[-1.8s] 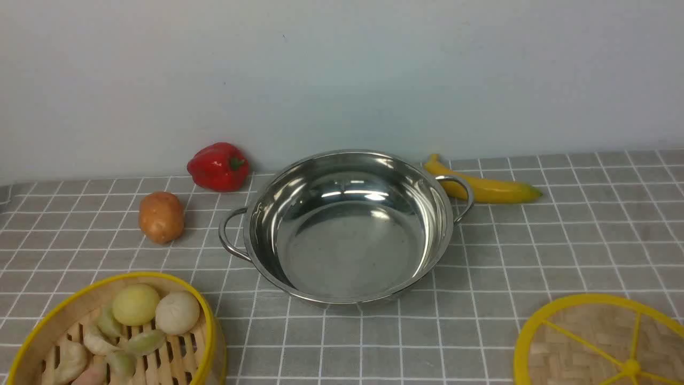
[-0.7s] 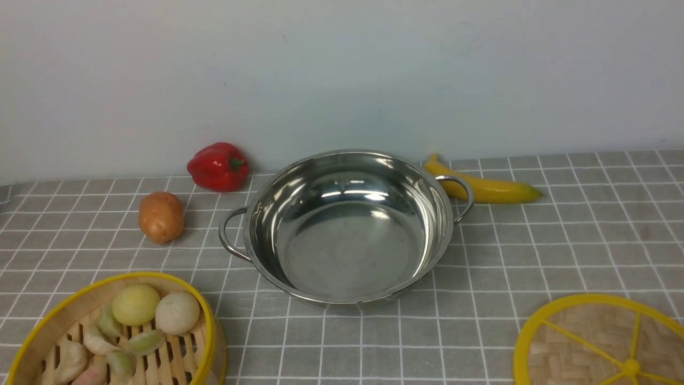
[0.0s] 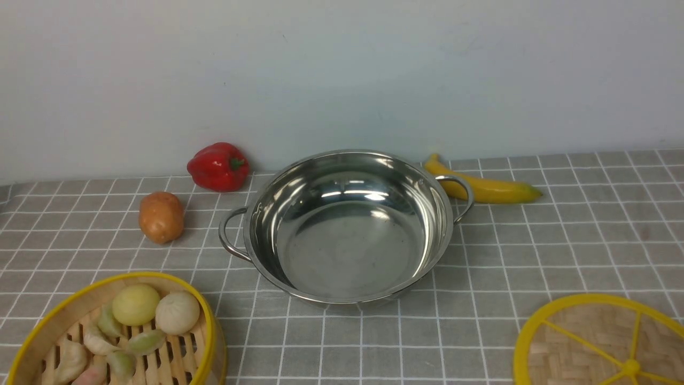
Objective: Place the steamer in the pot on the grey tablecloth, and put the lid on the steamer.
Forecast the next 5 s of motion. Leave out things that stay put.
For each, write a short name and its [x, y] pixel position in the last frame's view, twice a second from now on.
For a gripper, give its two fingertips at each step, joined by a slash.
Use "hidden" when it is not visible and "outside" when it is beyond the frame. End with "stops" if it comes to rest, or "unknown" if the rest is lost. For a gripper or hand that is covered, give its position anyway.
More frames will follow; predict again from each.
robot's left gripper: outside outside outside outside outside outside outside [46, 351]/[74, 363] [115, 361]/[134, 371] [150, 384]/outside outside

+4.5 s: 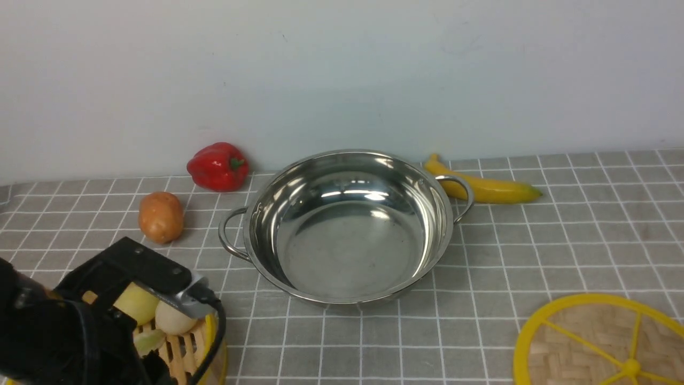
bamboo steamer with dumplings: [116, 357] [113, 356] [109, 356] [106, 355] [200, 269] [293, 182] [328, 196] [338, 216] [342, 222] [346, 229] [346, 230]
robot's left gripper: [150, 384]/outside outside outside outside [172, 261]/[174, 264] [313, 214]/[314, 217] [336, 252]/[336, 255] [348, 259]/[348, 262] [352, 276]/[353, 278] [352, 271]/[355, 284] [360, 141]/[379, 175]

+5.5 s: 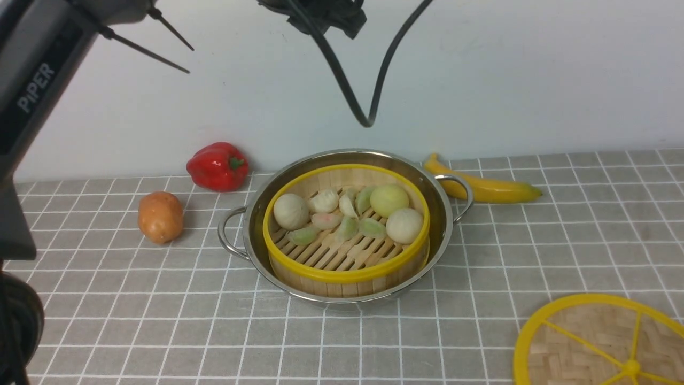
robot's left gripper: [302, 8]/[323, 22] [303, 10]/[316, 19] [122, 107]/[144, 113] outside/[20, 379] outside outside outside stops

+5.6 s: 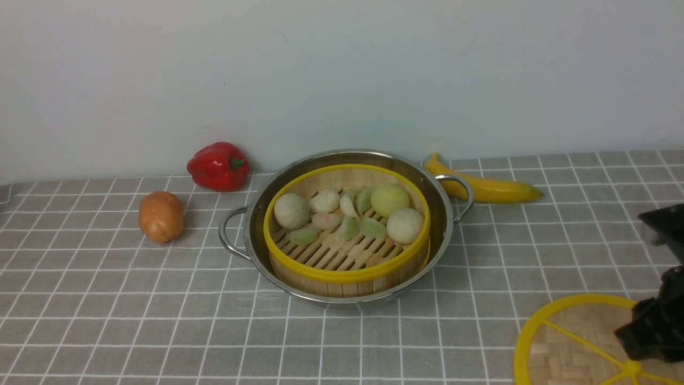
yellow-rimmed woven lid: [626, 372] [626, 372] [626, 372] [607, 328] [482, 179] [400, 180] [360, 189] [355, 200] [350, 205] [347, 209] [345, 211]
robot's right gripper: [633, 352]/[657, 347] [625, 372]/[653, 365] [629, 379]/[645, 376] [638, 332]/[652, 329] [482, 160]/[490, 151] [381, 145]/[387, 134] [369, 179]/[374, 169] [362, 185]/[365, 174] [356, 189]/[358, 178] [352, 193]/[353, 182] [346, 191]/[348, 180]

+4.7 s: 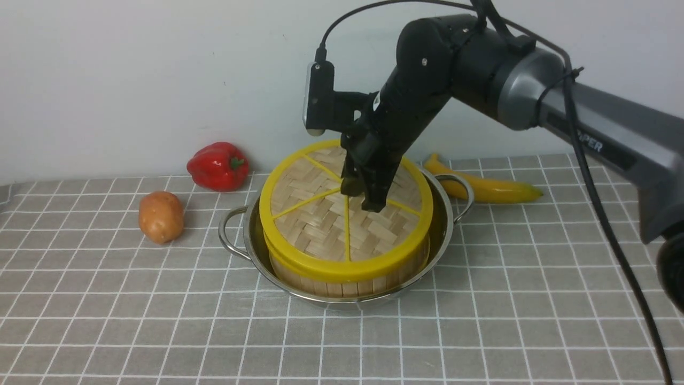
robot's right gripper: [348, 192]/[349, 180] [346, 191]/[347, 179] [341, 191]/[344, 169] [331, 116]/[339, 94] outside outside [505, 39]/[510, 37] outside outside outside outside

